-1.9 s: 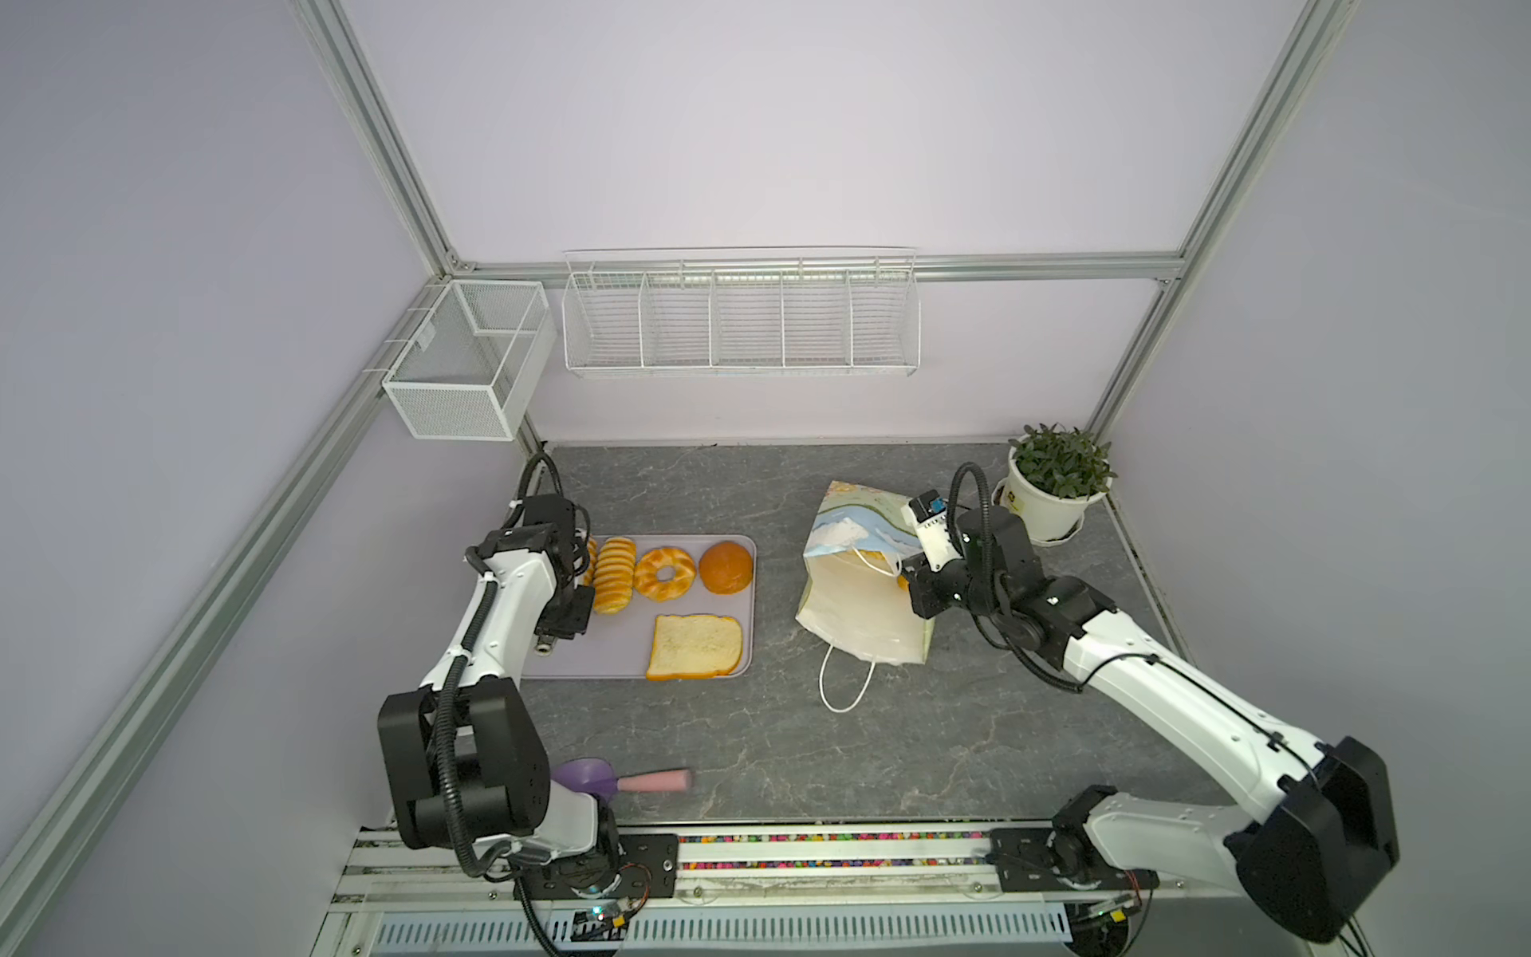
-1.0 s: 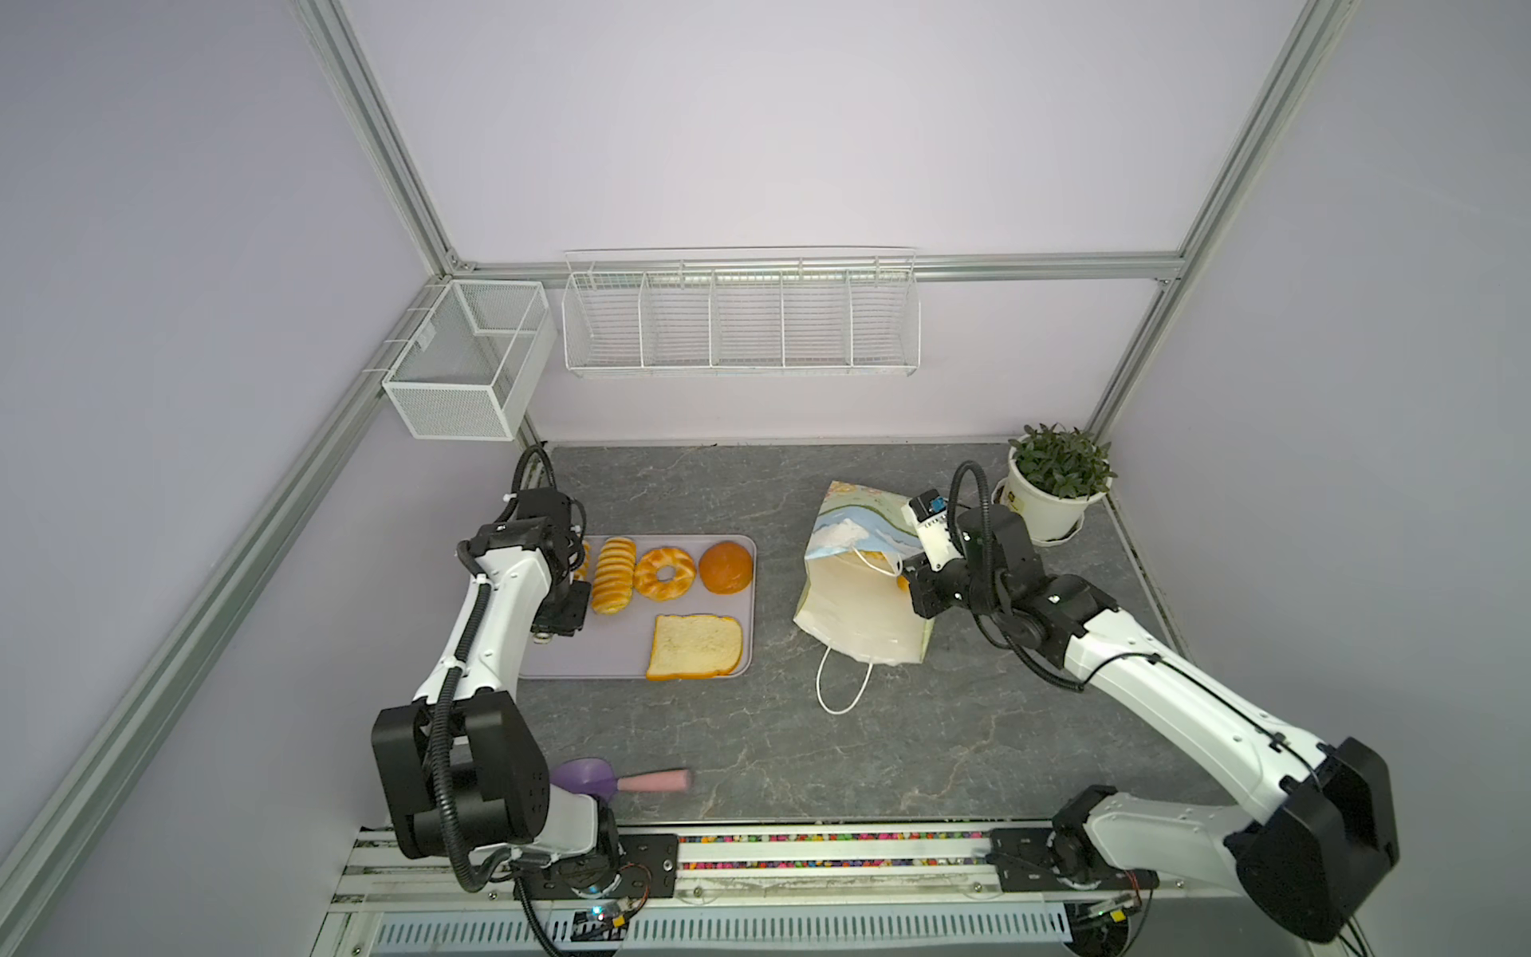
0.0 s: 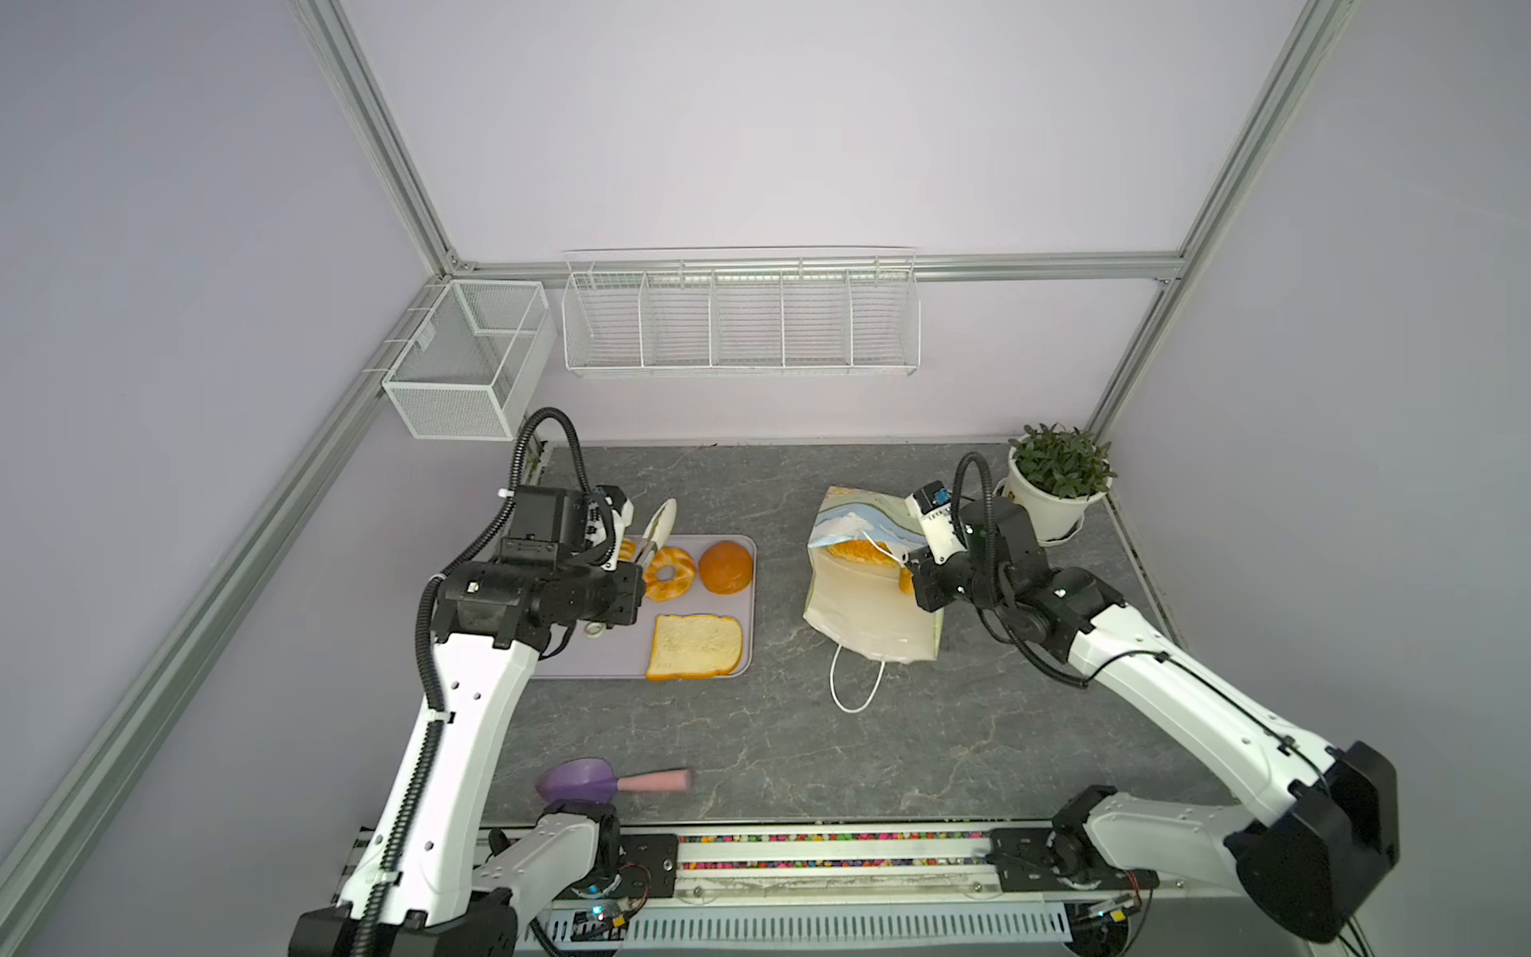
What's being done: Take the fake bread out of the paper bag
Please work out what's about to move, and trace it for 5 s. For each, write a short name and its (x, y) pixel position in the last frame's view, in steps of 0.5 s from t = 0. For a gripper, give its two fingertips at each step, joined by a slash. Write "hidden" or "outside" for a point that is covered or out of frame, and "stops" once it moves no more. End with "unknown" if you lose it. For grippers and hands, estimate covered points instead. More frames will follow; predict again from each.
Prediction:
white-tipped tongs: (629, 562) (781, 607) (865, 639) (875, 630) (884, 621) (893, 616) (895, 610) (894, 611) (875, 620) (883, 633) (895, 627)
left gripper: (612, 565)/(636, 577) (762, 607)/(782, 623) (863, 625)/(884, 640) (870, 618)/(892, 631) (877, 612)/(900, 624) (883, 609)/(907, 621) (885, 605)/(909, 617) (884, 604)/(908, 615) (866, 612)/(890, 624) (875, 624)/(896, 639) (888, 618)/(907, 634)

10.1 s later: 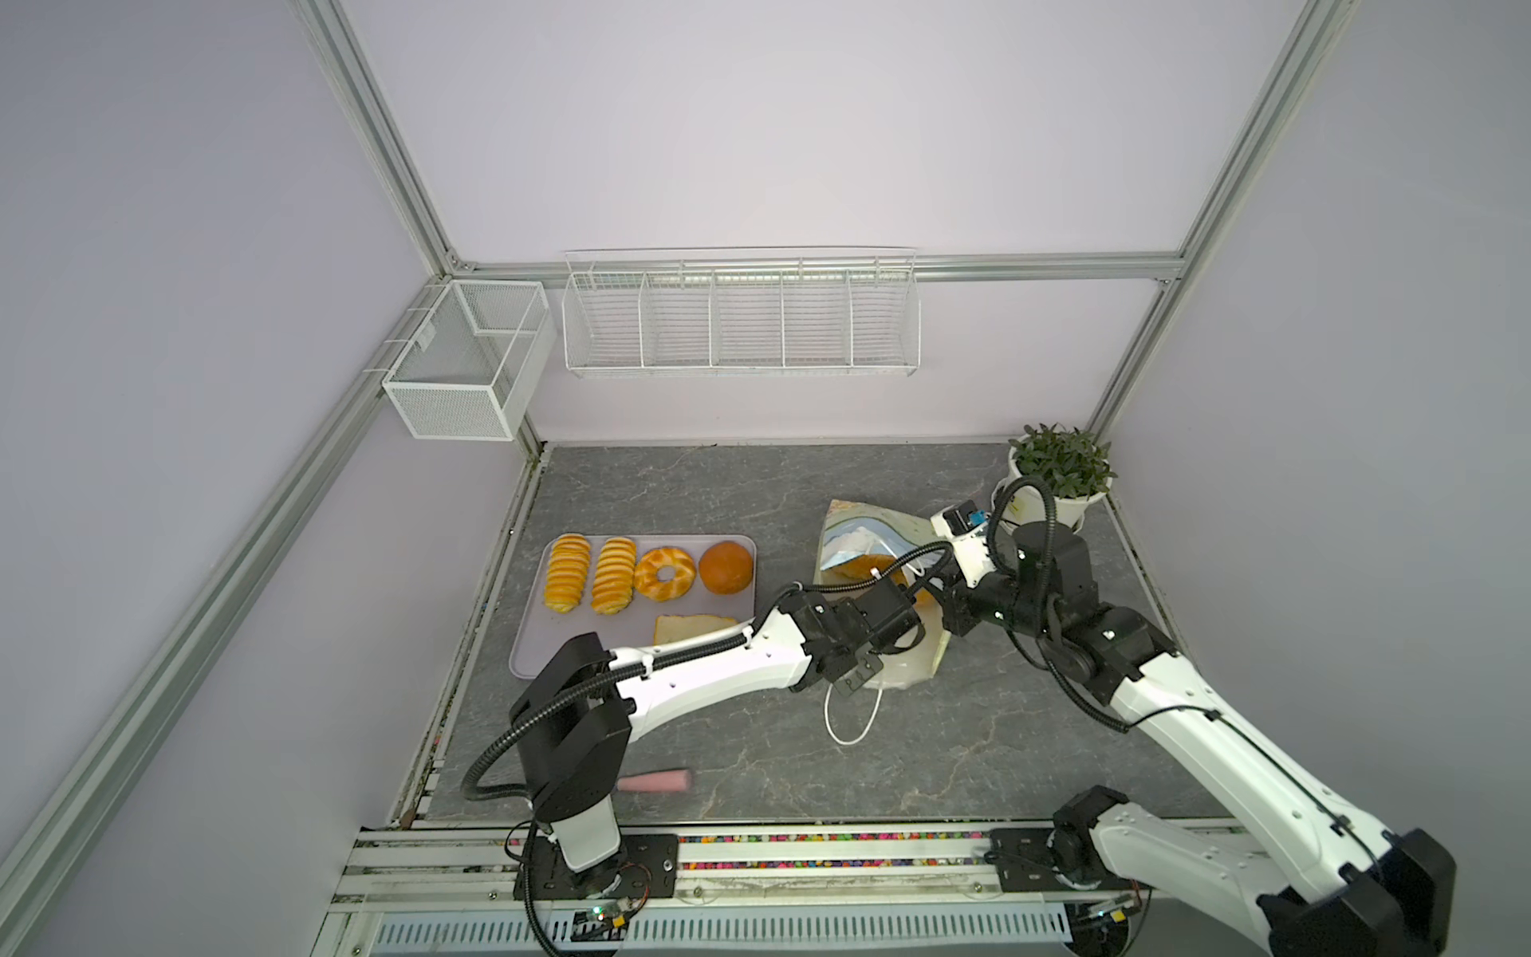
oval bread roll: (921, 589) (920, 593) (918, 596) (916, 596) (915, 595) (909, 589) (901, 589) (891, 594) (868, 586) (774, 542) (626, 566)
white-tipped tongs: (885, 627) (886, 631) (887, 634) (885, 635) (892, 631) (880, 628) (864, 630) (845, 636) (814, 635) (725, 616) (624, 636)
left gripper: (880, 617)/(897, 634) (882, 621)/(898, 638) (881, 625)/(898, 642) (878, 626)/(895, 643) (888, 622)/(904, 639) (876, 620)/(890, 637) (854, 627)/(868, 644) (826, 639)/(839, 656) (785, 648)/(798, 664) (692, 645)/(710, 657) (615, 646)/(634, 647)

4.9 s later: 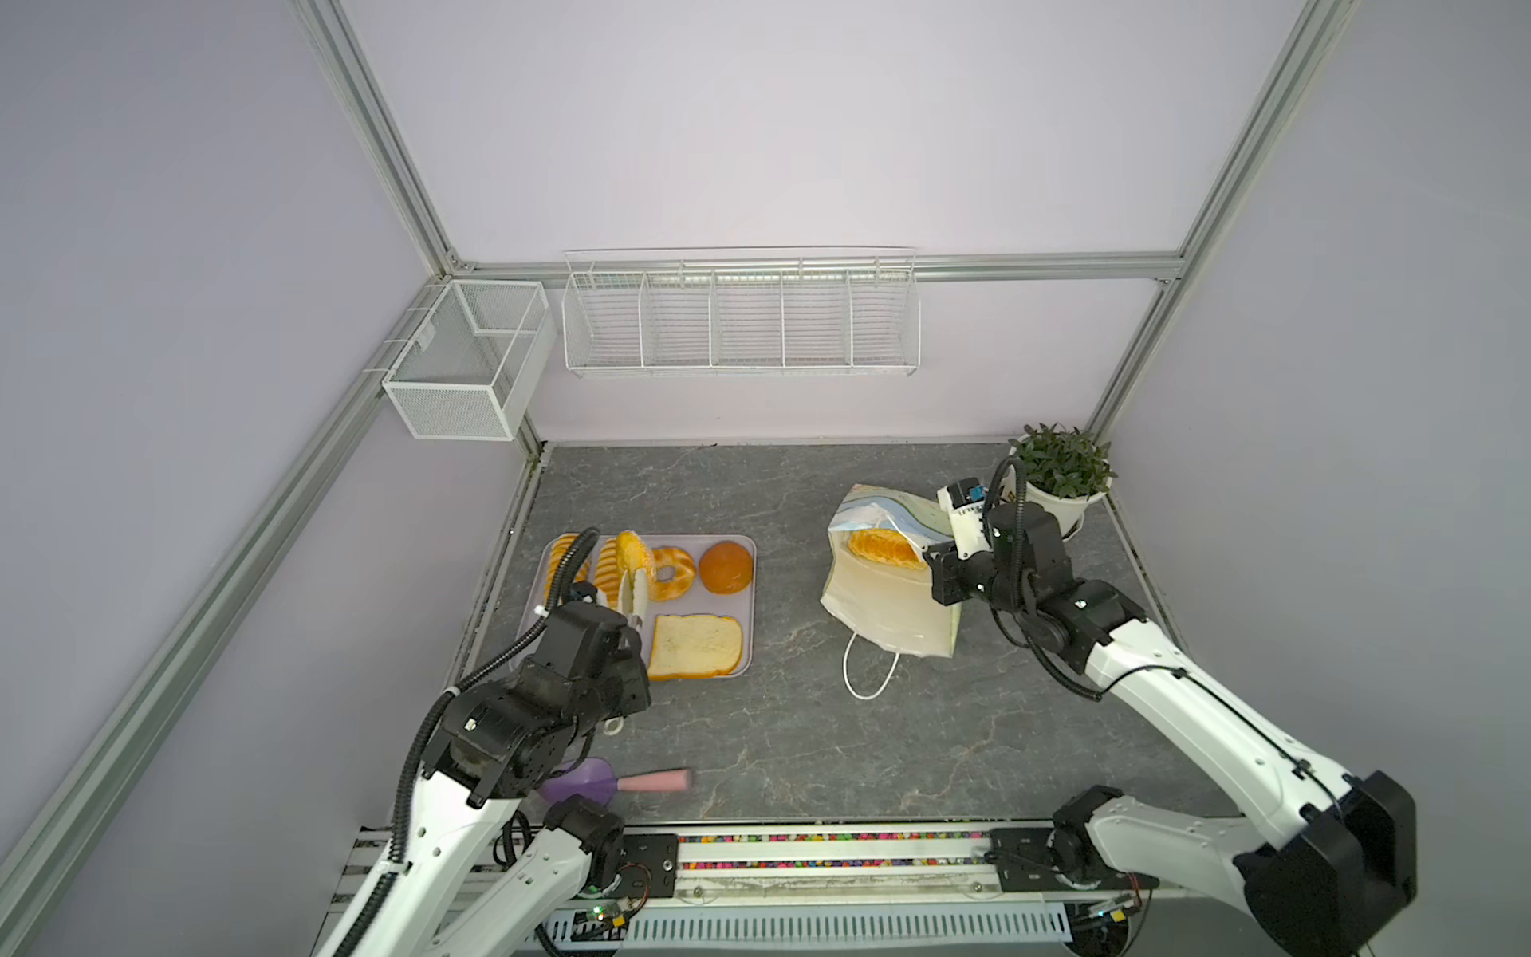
oval bread roll: (634, 555) (605, 604) (625, 628) (627, 624) (615, 639) (610, 648) (612, 646) hidden hidden (612, 646) (612, 646)
white-tipped tongs: (629, 629) (615, 659) (636, 675) (636, 675) (622, 689) (605, 699) (593, 672) (706, 628) (828, 605) (859, 627) (880, 620)
left gripper: (620, 639)/(639, 641) (606, 672)/(625, 669) (627, 689)/(646, 687) (627, 691)/(646, 687) (615, 699)/(636, 691) (598, 706)/(620, 699) (584, 684)/(608, 677) (686, 640)/(707, 648) (804, 615)/(820, 632) (849, 624)/(871, 639) (873, 617)/(897, 632)

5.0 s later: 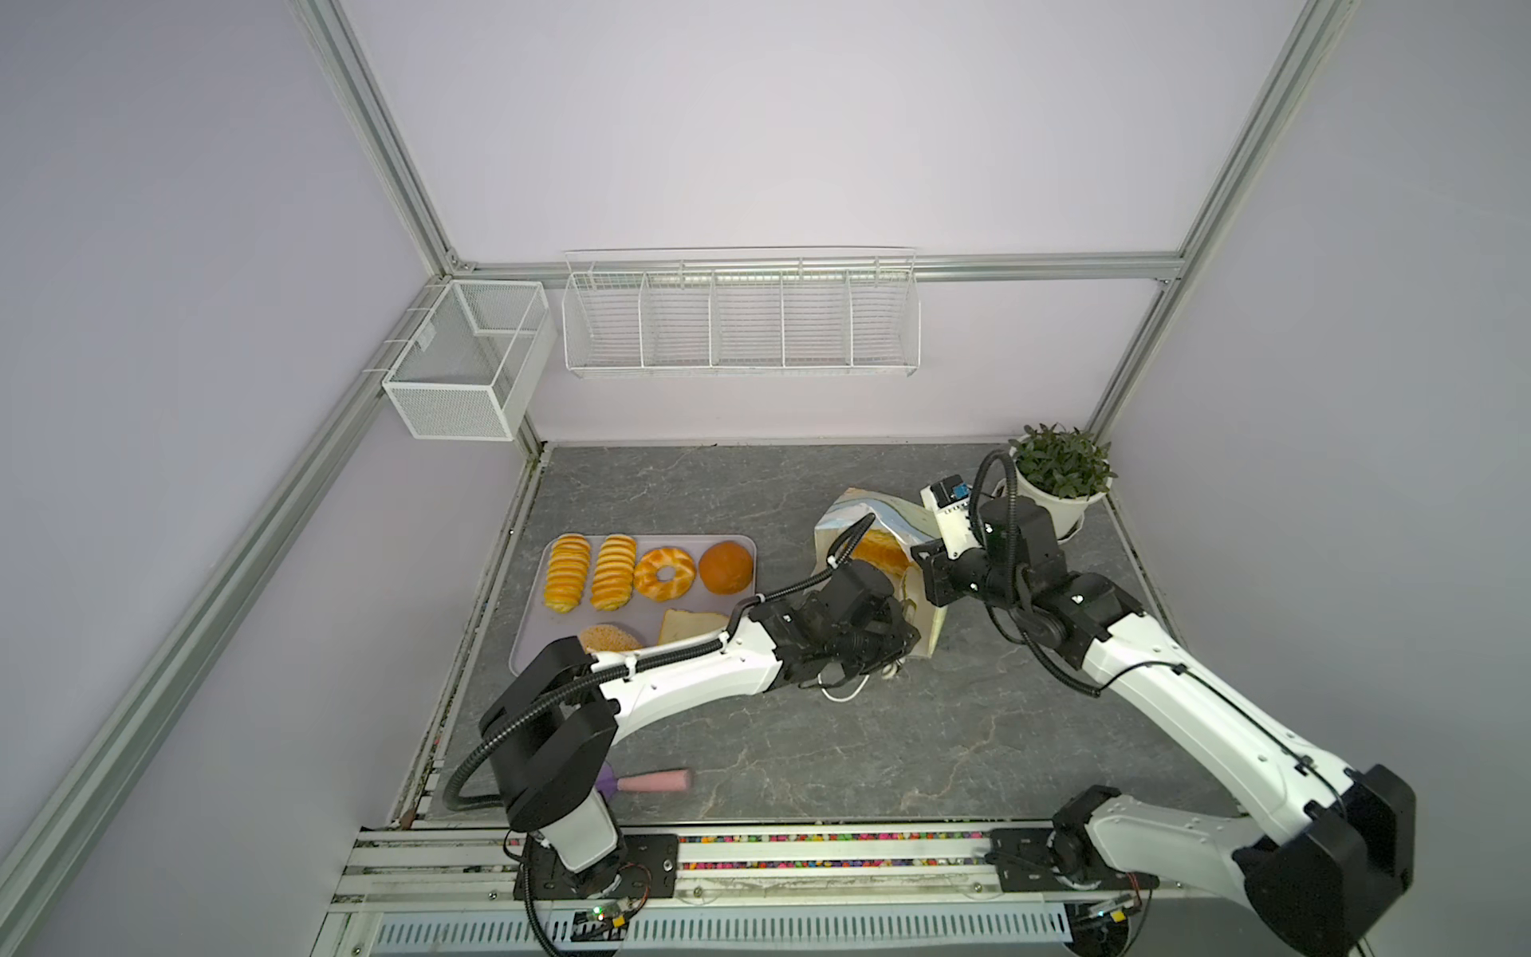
paper bag: (880, 574) (879, 588) (871, 592) (866, 591) (862, 589) (858, 584) (856, 581) (856, 586) (859, 584) (852, 569) (852, 561)
long braided bread: (876, 553) (869, 566) (861, 572) (855, 573) (854, 574) hidden hidden (856, 584) (844, 586) (825, 581) (783, 581)
white-tipped tongs: (880, 620) (877, 613) (859, 617) (848, 620) (848, 617) (850, 609) (852, 605) (823, 622) (809, 634) (799, 634) (751, 644)
left gripper: (873, 617)/(897, 632) (872, 608)/(896, 625) (855, 611)/(878, 628) (844, 612)/(866, 628) (842, 609)/(863, 625) (842, 605)/(862, 621) (842, 603)/(861, 620) (816, 617)/(832, 634) (797, 634)/(816, 646) (777, 651)/(797, 660) (733, 663)/(750, 672)
right gripper: (914, 548)/(919, 557) (917, 562)/(922, 571) (910, 575)/(914, 585) (903, 577)/(908, 586) (896, 578)/(901, 588) (893, 582)/(898, 592) (892, 584)/(897, 593) (892, 581)/(897, 591) (890, 572)/(895, 581) (880, 555)/(885, 565) (879, 550)/(883, 560)

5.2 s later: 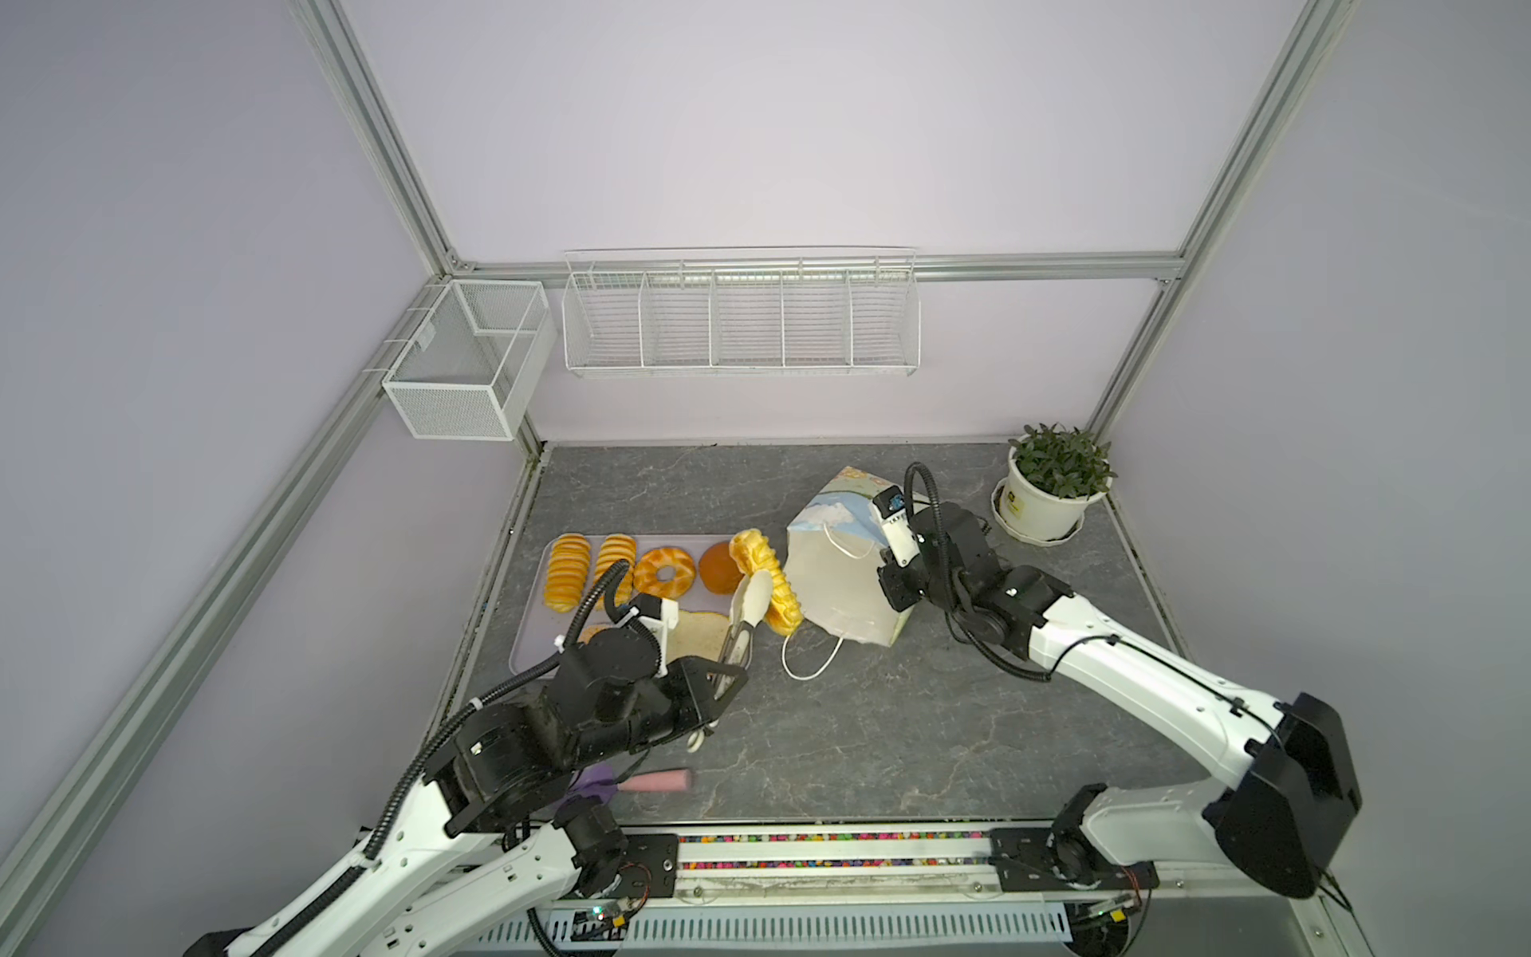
long braided bread: (765, 581) (663, 572) (608, 570) (545, 600) (544, 620) (573, 625) (572, 633) stops
white-tipped tongs: (732, 648) (648, 641) (603, 624) (550, 636) (550, 652) (560, 653) (558, 655) (546, 650) (545, 644) (549, 636) (545, 617)
left gripper: (715, 668)/(732, 677) (636, 665)/(655, 668) (597, 640)/(616, 637) (548, 650)/(567, 640) (544, 663)/(563, 652) (553, 663)/(572, 651) (549, 664)/(571, 651) (538, 658)/(562, 644) (536, 651)/(561, 637) (540, 644)/(564, 630) (536, 627)/(560, 612)
right gripper: (878, 548)/(883, 557) (883, 545)/(888, 555) (891, 561)/(896, 571) (898, 571)/(903, 580) (898, 576)/(903, 585) (899, 574)/(904, 584) (899, 574)/(904, 584) (899, 574)/(904, 584) (898, 571)/(903, 581) (894, 553)/(900, 563) (883, 498)/(890, 507)

